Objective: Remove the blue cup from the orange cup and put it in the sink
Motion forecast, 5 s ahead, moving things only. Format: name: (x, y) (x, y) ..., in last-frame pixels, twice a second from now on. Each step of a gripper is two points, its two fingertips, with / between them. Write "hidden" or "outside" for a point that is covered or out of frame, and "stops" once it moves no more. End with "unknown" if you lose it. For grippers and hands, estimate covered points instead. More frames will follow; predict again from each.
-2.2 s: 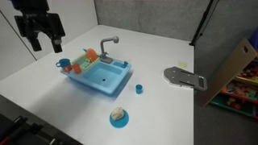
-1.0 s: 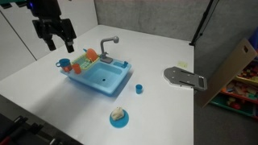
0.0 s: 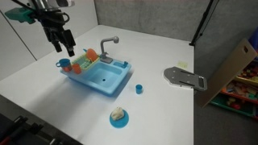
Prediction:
gripper: (72, 57)/(61, 53) (63, 55)/(53, 51) (68, 61)/(57, 56) (71, 61)/(61, 57) (74, 62)/(64, 58) (74, 63)/(64, 59) (74, 64)/(65, 60) (75, 65)/(65, 61) (74, 66)/(65, 62) (72, 67)/(63, 64) (68, 68)/(63, 67)

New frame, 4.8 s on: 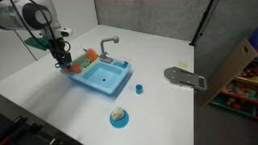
blue cup with handle: (63, 64) (62, 65) (64, 64) (66, 61) (70, 58) (78, 55) (87, 56) (96, 62) (98, 70) (101, 77) (103, 79)
gripper: (69, 68)/(62, 66) (67, 68)/(66, 67) (68, 65)/(68, 64) (70, 63)/(70, 63) (71, 57)/(71, 57) (79, 54)/(79, 53) (92, 57)/(92, 57) (100, 64)/(100, 63) (101, 72)/(101, 72) (104, 79)/(103, 78) (105, 81)/(104, 80)

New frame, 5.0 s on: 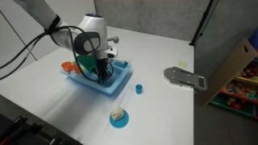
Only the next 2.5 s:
gripper: (105, 81)/(104, 80) (106, 73)/(99, 68) (99, 61)/(90, 54) (88, 46)/(77, 41) (66, 22)/(53, 19) outside

